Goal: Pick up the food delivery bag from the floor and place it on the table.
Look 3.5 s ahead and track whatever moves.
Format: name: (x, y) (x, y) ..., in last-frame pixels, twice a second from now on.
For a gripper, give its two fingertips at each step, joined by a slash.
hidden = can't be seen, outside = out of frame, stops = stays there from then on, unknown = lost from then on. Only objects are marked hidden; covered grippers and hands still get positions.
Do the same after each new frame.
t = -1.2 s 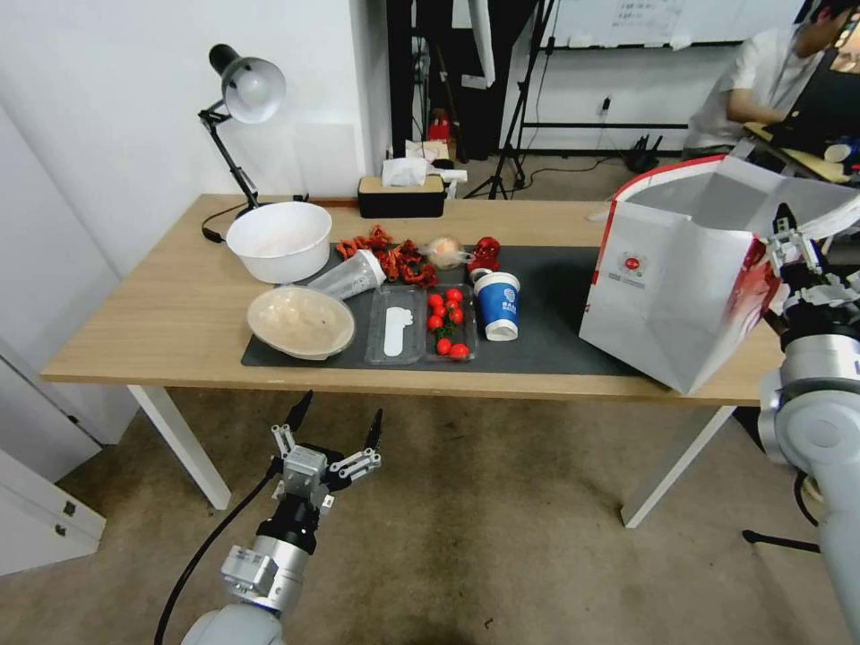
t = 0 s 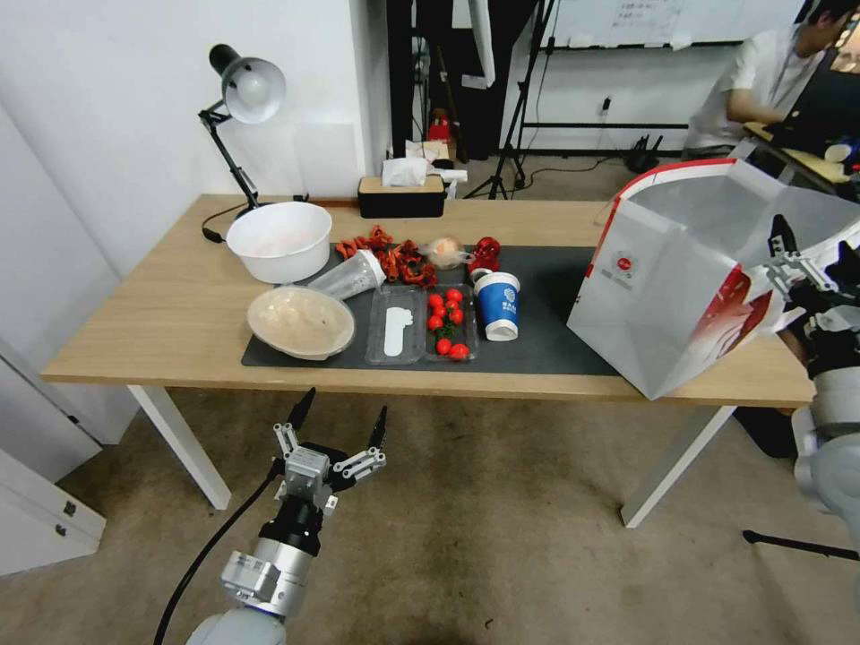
robot's left gripper: (318, 390)/(386, 408) (311, 388)/(380, 405) (301, 390)/(368, 404) (303, 400)/(369, 414) stops
robot's right gripper: (845, 242)/(783, 216) (820, 240)/(725, 254) (755, 367)/(671, 371) (751, 422)/(676, 417) (743, 413)/(670, 410) stops

